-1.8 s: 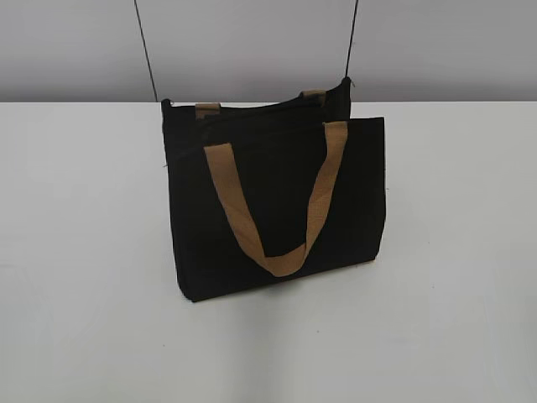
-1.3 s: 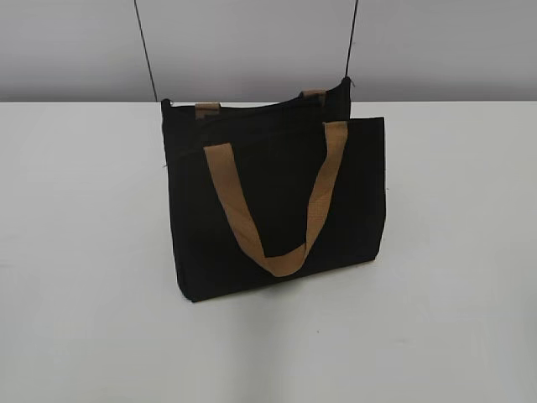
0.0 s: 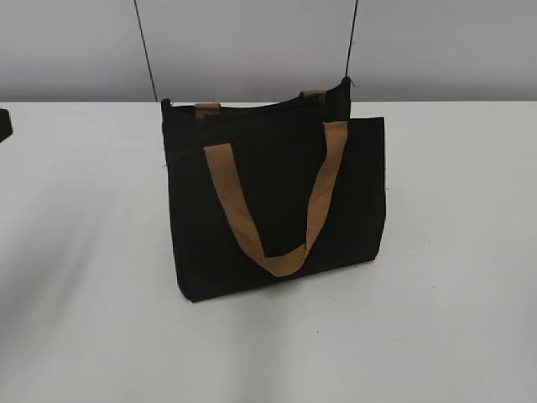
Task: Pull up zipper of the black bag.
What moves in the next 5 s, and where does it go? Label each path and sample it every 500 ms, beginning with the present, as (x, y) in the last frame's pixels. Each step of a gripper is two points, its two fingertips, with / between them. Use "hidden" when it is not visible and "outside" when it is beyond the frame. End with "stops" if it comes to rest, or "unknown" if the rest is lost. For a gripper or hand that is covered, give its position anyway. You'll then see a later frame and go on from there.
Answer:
metal zipper pull with ring: hidden hidden hidden hidden hidden hidden (147, 116) (175, 123) (182, 127) stops
robot's left gripper: outside/(10, 120) (85, 161)/(105, 166) (142, 209)/(158, 219) (168, 210)/(188, 225) (185, 210)/(192, 214) (166, 190)/(167, 191) (135, 142)/(136, 143) (129, 113)/(130, 113) (117, 88)/(118, 89) (115, 84)/(115, 84) (115, 80)/(115, 80)
robot's right gripper: outside outside outside outside outside outside outside outside outside (409, 208)/(424, 183) (257, 154)/(269, 132)

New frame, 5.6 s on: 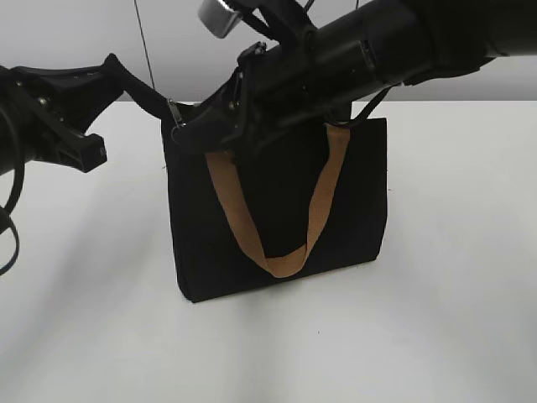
metal zipper pull with ring: (180, 124) (176, 126) (176, 121) (188, 130) (218, 125) (254, 119) (290, 113) (319, 109) (323, 111) stops
robot's left gripper: (114, 80)/(115, 80) (114, 80)/(115, 80) (116, 99)/(116, 99) (117, 162)/(117, 163) (98, 176)/(99, 176) (90, 176)/(90, 176) (90, 177)/(90, 177) (69, 200)/(82, 203) (40, 231)/(76, 234) outside outside
robot's right gripper: (186, 135)/(199, 117) (189, 136)/(194, 129) (193, 122)/(193, 122) (215, 129)/(215, 129) (247, 119)/(247, 119) (296, 103)/(296, 103) (365, 93)/(365, 93) (360, 89)/(375, 86) (357, 142)/(377, 132) (422, 224)/(446, 205) outside

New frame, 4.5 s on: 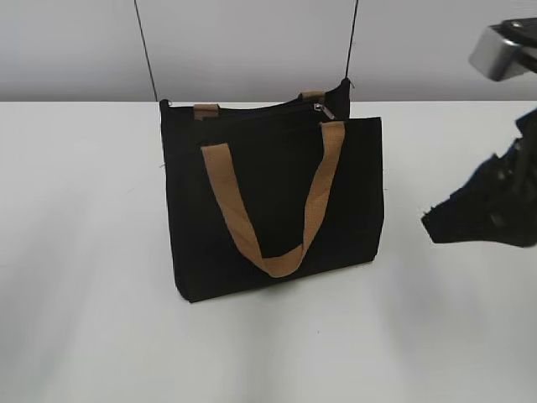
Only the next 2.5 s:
robot's right gripper: (426, 227)/(450, 208) outside outside stops

